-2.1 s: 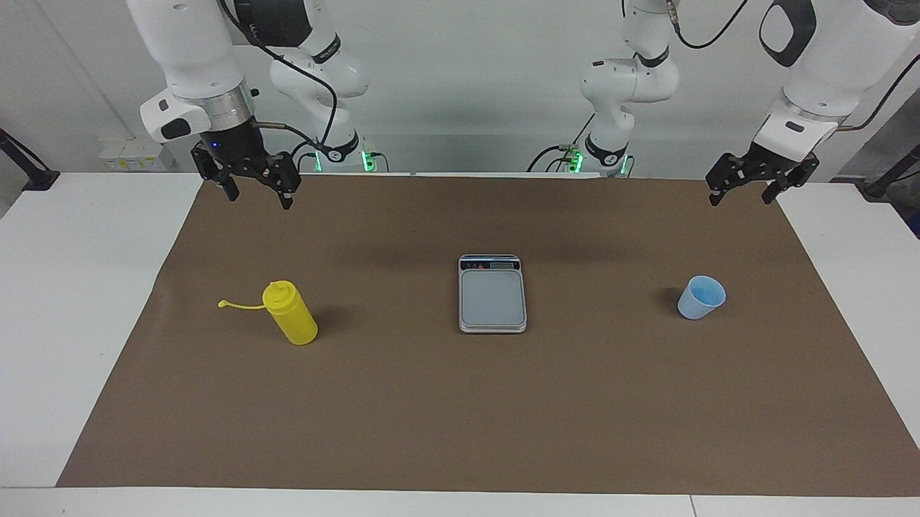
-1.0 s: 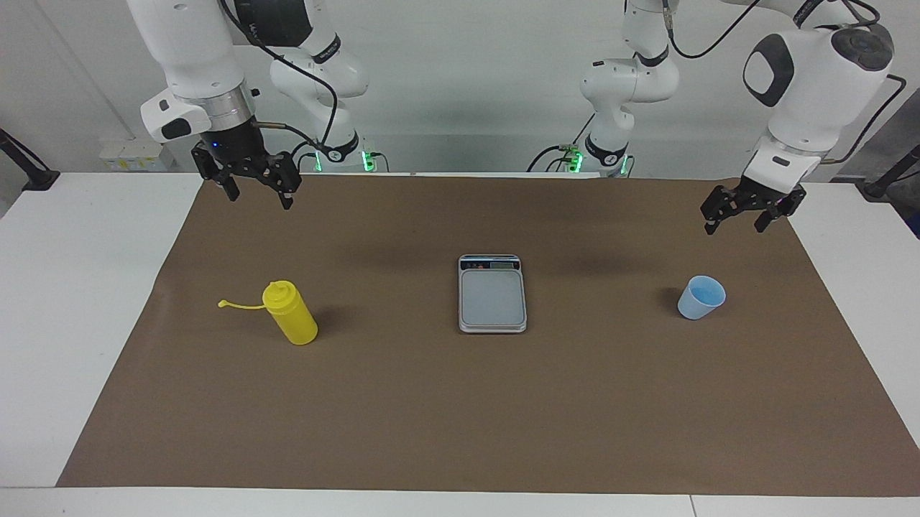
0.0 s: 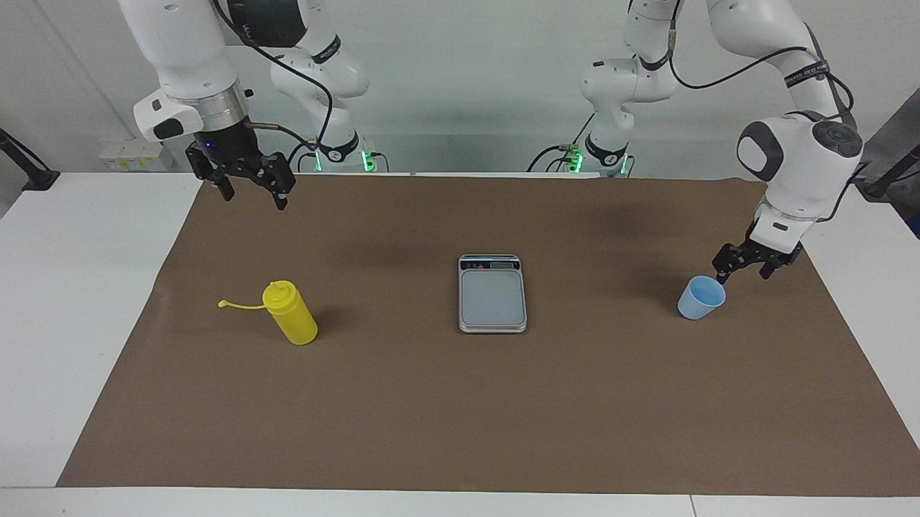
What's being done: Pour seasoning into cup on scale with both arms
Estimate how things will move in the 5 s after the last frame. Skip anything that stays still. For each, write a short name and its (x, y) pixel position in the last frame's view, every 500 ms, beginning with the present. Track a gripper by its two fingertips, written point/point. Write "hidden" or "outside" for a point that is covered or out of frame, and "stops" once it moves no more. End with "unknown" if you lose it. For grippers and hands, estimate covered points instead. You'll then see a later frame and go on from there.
blue plastic cup: (701, 297) (701, 297) (701, 297) (701, 298) (701, 299) (702, 304) (699, 307) (694, 309) (626, 309) (577, 299) (544, 287)
robot's left gripper: (724, 281)/(764, 276) (718, 288)/(757, 283) (712, 300)/(751, 295) (712, 302)/(749, 297) (717, 304)/(737, 300) (722, 304)/(727, 303) (720, 304)/(722, 304) (716, 306)/(717, 305) (642, 303)/(643, 302) (589, 291)/(590, 291) (554, 278)/(555, 277)

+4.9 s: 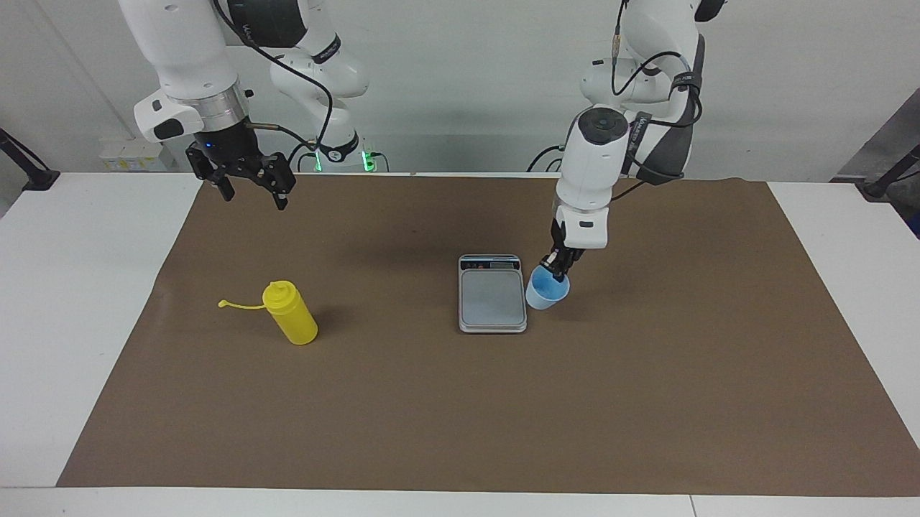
blue plastic cup: (546, 287) (529, 282) (521, 287) (511, 296) stops
robot's left gripper: (559, 281)/(560, 280) (541, 272)/(543, 271) (533, 277)/(534, 276) (520, 286)/(521, 285) (520, 292)/(521, 291) (518, 295)/(527, 287) (526, 296)/(540, 280) (555, 278)/(571, 262) (624, 275)/(642, 261) (722, 243)/(742, 233) (743, 226)/(774, 220)

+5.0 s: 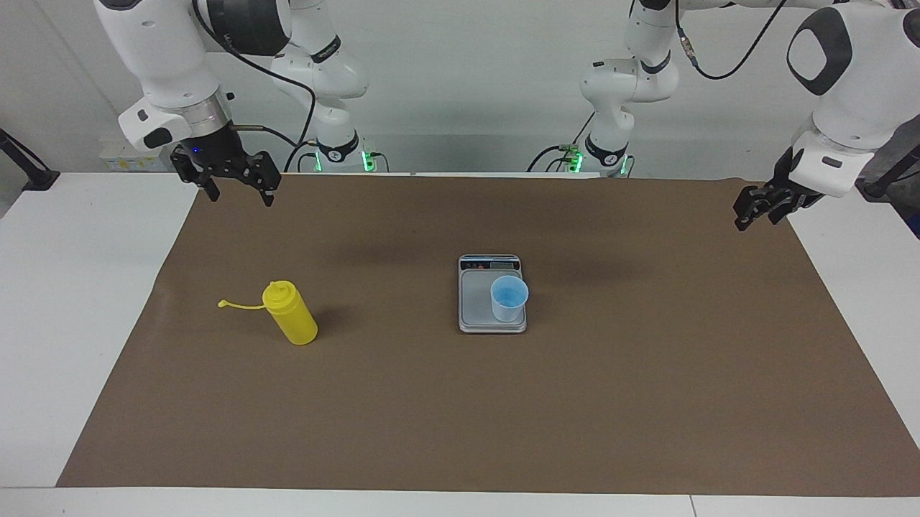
yellow squeeze bottle: (290, 313) (290, 313) (290, 313) (290, 313) (290, 313) (291, 313) (294, 314) (296, 316) (306, 320) (329, 326) (376, 322)
robot's left gripper: (743, 226)/(774, 219) (733, 228)/(771, 223) (719, 224)/(763, 219) (722, 225)/(767, 221) (725, 219)/(773, 215) (717, 216)/(765, 213) stops
robot's right gripper: (216, 198)/(267, 202) (201, 235)/(247, 224) (209, 273)/(247, 248) (222, 297)/(256, 269) (248, 314)/(279, 283) (276, 325)/(305, 293) (289, 332)/(318, 299) (295, 332)/(317, 308) (301, 338)/(321, 318) (329, 344)/(351, 323) (370, 341)/(392, 321)

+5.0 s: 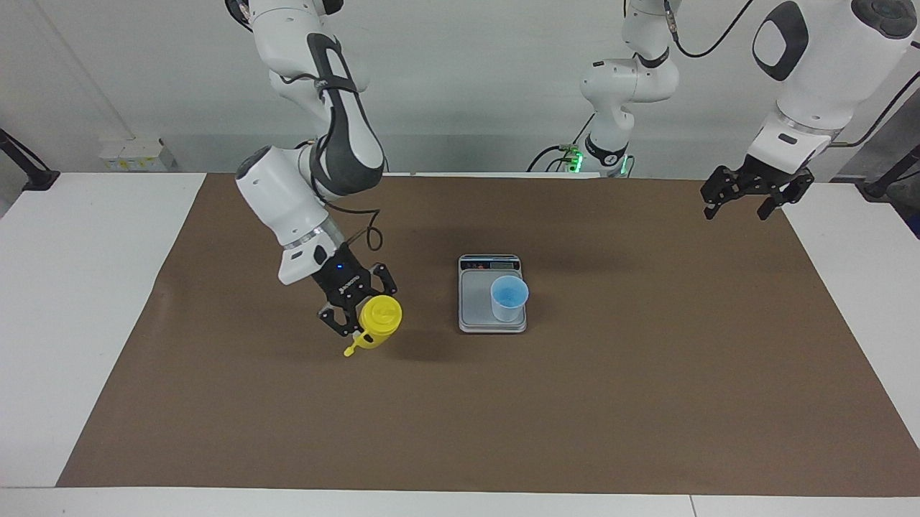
yellow squeeze bottle: (377, 322) (406, 322) (420, 318) (425, 318) (443, 313) (443, 314) (450, 309) (453, 307) (453, 307) (454, 309) (446, 312)
robot's right gripper: (371, 341)/(393, 321) (397, 339)/(417, 322) (414, 334)/(427, 320) (422, 333)/(426, 322) (449, 324)/(442, 317) (451, 324)/(440, 319) (461, 317)/(448, 312) (461, 317)/(448, 312) (461, 317)/(448, 312) (460, 318)/(452, 313) (447, 326)/(447, 319)

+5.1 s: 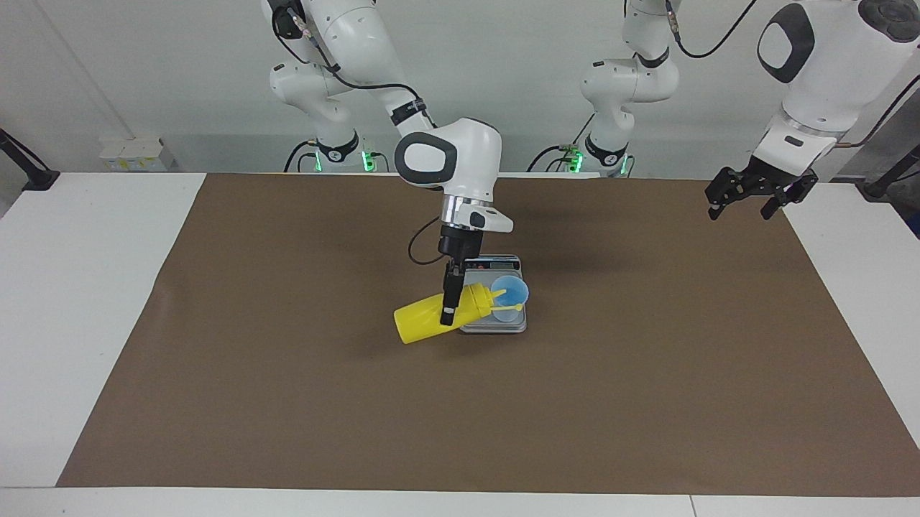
yellow squeeze bottle: (444, 313) (443, 304) (437, 303) (430, 301) (413, 297) (404, 297) (385, 303) (345, 311) (310, 312) (295, 308) (280, 306)
robot's right gripper: (446, 325)/(447, 318) (438, 317)/(447, 307) (430, 320)/(446, 309) (423, 316)/(445, 304) (394, 315)/(421, 304) (390, 314)/(417, 303) (373, 318)/(400, 307) (336, 329)/(363, 315) (310, 329)/(332, 312) (293, 325)/(314, 310) (278, 321)/(298, 306)

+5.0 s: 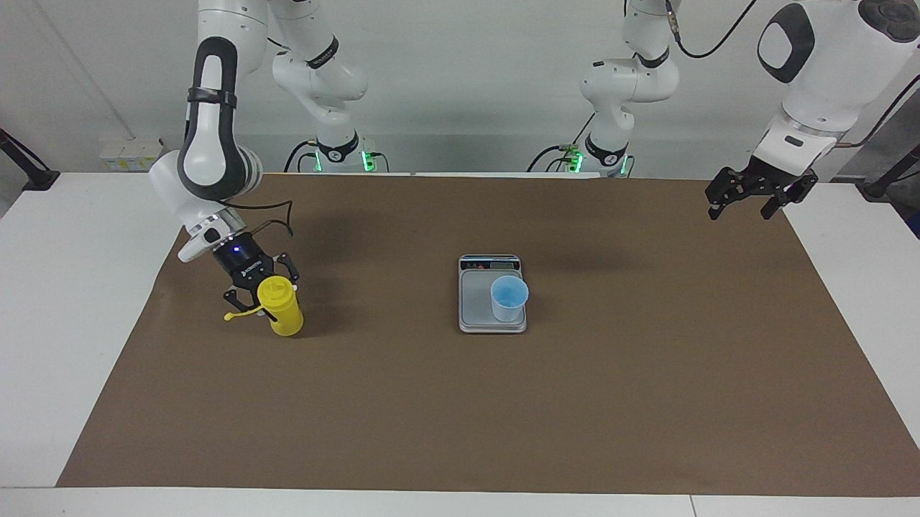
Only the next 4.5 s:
robot's right gripper: (278, 321)/(298, 306) (277, 318)/(297, 303) (275, 318)/(299, 300) (261, 317)/(298, 290) (251, 302)/(286, 277) (221, 292)/(256, 267) (202, 266)/(242, 243) (224, 238)/(271, 227) (230, 213)/(278, 218) (222, 200)/(273, 207)

